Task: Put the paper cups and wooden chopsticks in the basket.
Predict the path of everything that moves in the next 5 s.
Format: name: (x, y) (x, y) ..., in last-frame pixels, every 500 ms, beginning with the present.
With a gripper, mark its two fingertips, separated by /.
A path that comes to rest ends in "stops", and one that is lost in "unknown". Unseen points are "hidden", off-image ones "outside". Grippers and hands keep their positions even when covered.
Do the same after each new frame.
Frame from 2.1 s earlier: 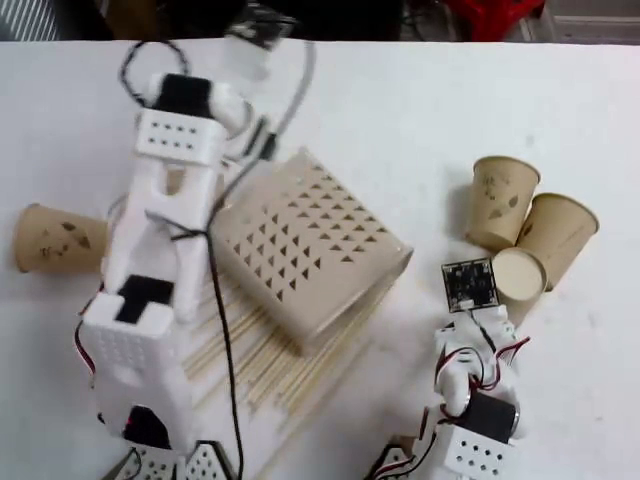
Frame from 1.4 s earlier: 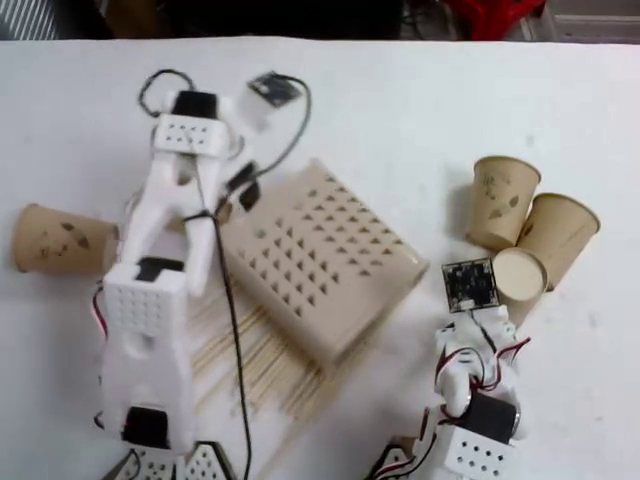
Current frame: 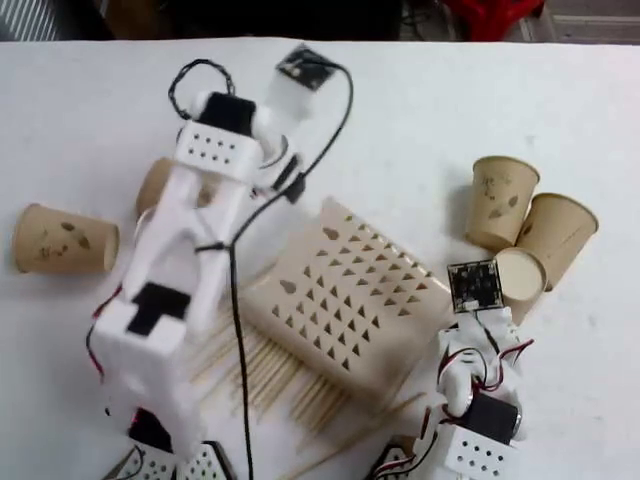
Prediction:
beige perforated basket: (349, 305) (357, 303) (388, 295) (382, 277) (367, 256) (352, 235) (331, 189) (309, 142) (297, 147) (296, 154) (313, 139)
pile of wooden chopsticks: (278, 342) (278, 342) (281, 334) (276, 321) (269, 308) (262, 295) (264, 292) stops
left gripper: (247, 222)/(270, 240) (275, 242)/(292, 260) (352, 244)/(368, 260) (356, 238)/(369, 252) (340, 230)/(352, 242) (325, 222)/(335, 232) (302, 180)/(312, 188) (279, 138)/(290, 145) (260, 146)/(271, 152) (256, 158)/(267, 165) (277, 140)/(288, 147)

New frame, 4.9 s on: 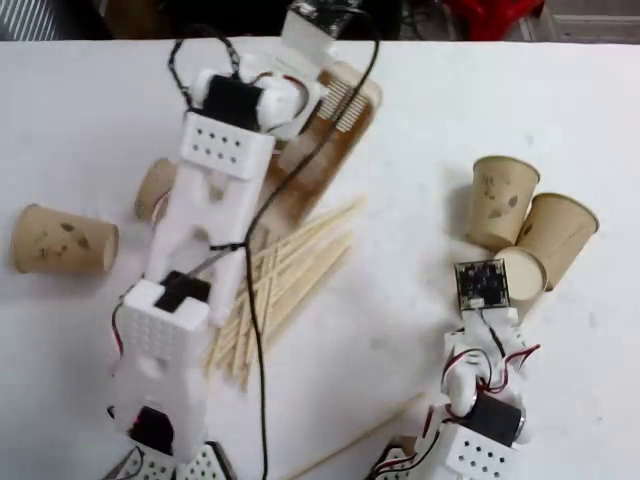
beige perforated basket: (308, 145) (334, 115) (340, 85) (310, 80) (280, 75) (293, 64) (315, 69) (351, 97) stops
left gripper: (274, 142)/(285, 149) (290, 130)/(302, 138) (285, 90)/(308, 100) (271, 109)/(297, 117) (258, 128)/(286, 135) (273, 159)/(297, 171) (281, 187)/(301, 201) (278, 208)/(297, 222) (236, 156)/(262, 168) (235, 114)/(268, 120) (262, 114)/(290, 120)

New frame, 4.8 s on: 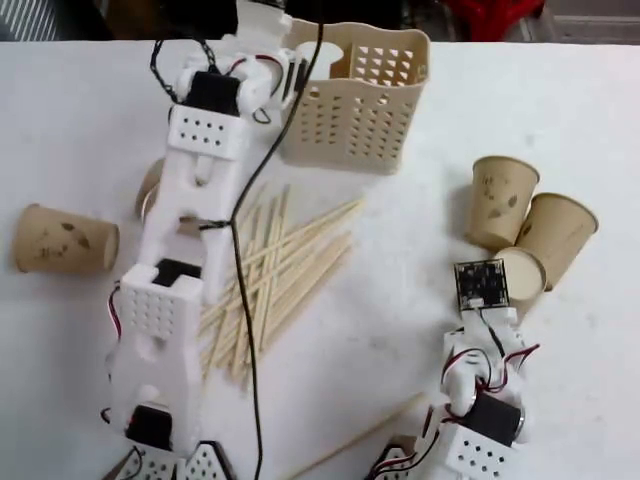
beige perforated basket: (351, 97) (351, 108) (341, 133) (325, 163) (318, 177) (322, 192) (335, 176) (351, 152) (350, 145) stops
left gripper: (255, 112)/(288, 118) (271, 118)/(292, 123) (269, 136)/(284, 141) (255, 161)/(268, 166) (246, 178)/(259, 184) (250, 185)/(263, 191) (263, 161)/(276, 166) (268, 140)/(285, 146) (246, 128)/(274, 133) (189, 128)/(230, 132) (101, 198)/(145, 197)

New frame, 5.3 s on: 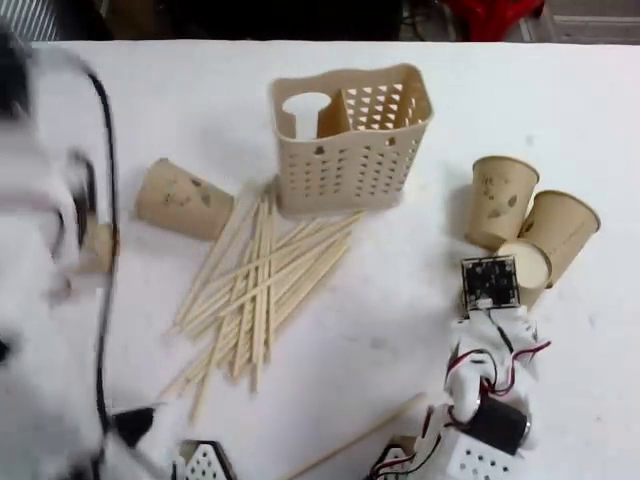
left gripper: (65, 285)/(105, 280) (104, 321)/(137, 321) (122, 336)/(151, 338) (125, 337)/(152, 339) stops
right gripper: (463, 328)/(479, 327) (419, 240)/(440, 233) (393, 187)/(420, 179) (377, 158)/(412, 150) (362, 128)/(405, 122) (356, 149)/(398, 138) (350, 165)/(389, 150) (343, 163)/(374, 151) (347, 158)/(367, 155) (343, 154)/(369, 150) (396, 175)/(426, 173)

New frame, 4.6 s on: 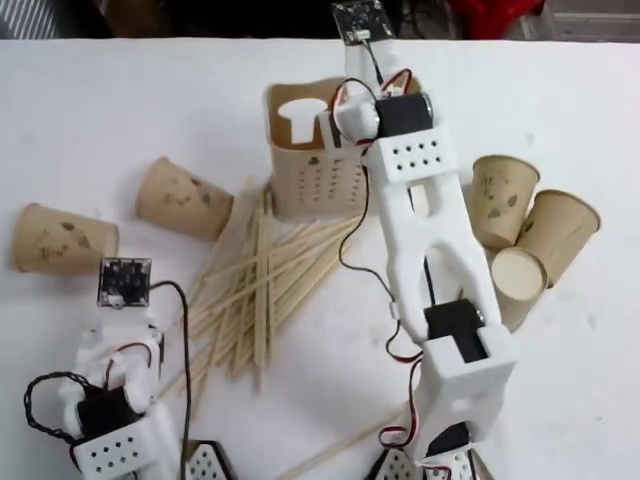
brown paper cup: (555, 237) (555, 237) (555, 237) (555, 237) (553, 225) (555, 225) (552, 225) (546, 245) (565, 256) (570, 253) (570, 247)
brown paper cup: (501, 203) (501, 203) (501, 203) (501, 203) (498, 201) (498, 201) (498, 201) (495, 201) (482, 198) stops
brown paper cup: (503, 291) (503, 291) (503, 291) (503, 291) (503, 291) (503, 291) (501, 292) (495, 306) (492, 319) stops
right gripper: (342, 153)/(370, 148) (410, 180)/(440, 179) (477, 208)/(510, 209) (545, 235)/(580, 240) (555, 215)/(588, 225) (580, 225)/(608, 238) (562, 208)/(589, 221) (544, 223)/(571, 234) (570, 238)/(595, 252) (574, 233)/(598, 249) (568, 224)/(592, 241)

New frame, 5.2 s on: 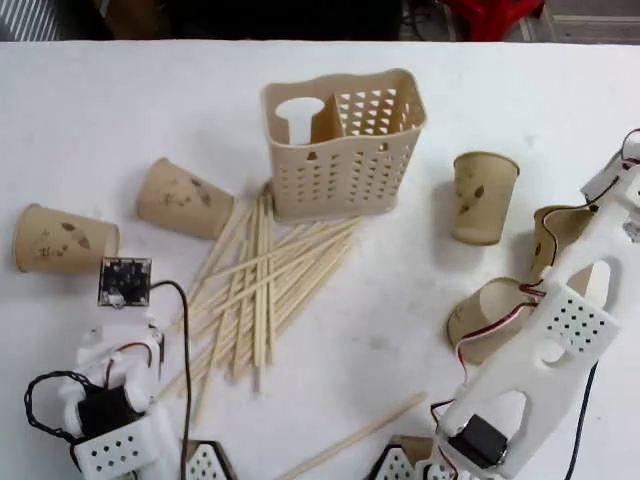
brown paper cup: (570, 245) (588, 250) (605, 256) (596, 213) (586, 183) (586, 183) (586, 184) (586, 186) (588, 190) (608, 210) (627, 233)
right gripper: (566, 220)/(590, 238) (585, 226)/(608, 244) (604, 233)/(627, 250) (602, 199)/(629, 216) (578, 170)/(611, 187) (560, 171)/(594, 189) (553, 177)/(587, 195) (549, 176)/(586, 193) (554, 183)/(587, 198) (581, 201)/(605, 216) (612, 220)/(629, 234)

